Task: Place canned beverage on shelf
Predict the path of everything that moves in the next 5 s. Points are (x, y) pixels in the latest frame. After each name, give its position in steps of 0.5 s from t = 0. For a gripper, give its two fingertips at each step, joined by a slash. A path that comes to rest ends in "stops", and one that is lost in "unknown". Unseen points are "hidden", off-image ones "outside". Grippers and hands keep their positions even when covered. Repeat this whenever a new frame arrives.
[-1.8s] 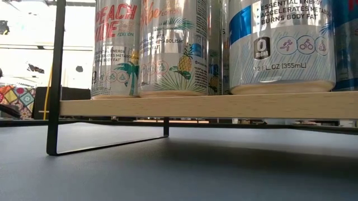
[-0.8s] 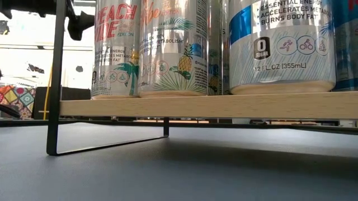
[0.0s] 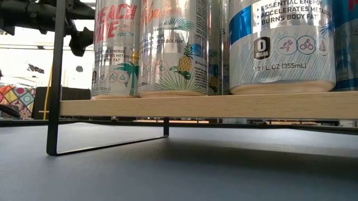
black robot gripper: (105, 38)/(106, 17) (104, 43)/(106, 22) (101, 63)/(102, 46) (74, 97)/(82, 90) (63, 109)/(74, 103) stops

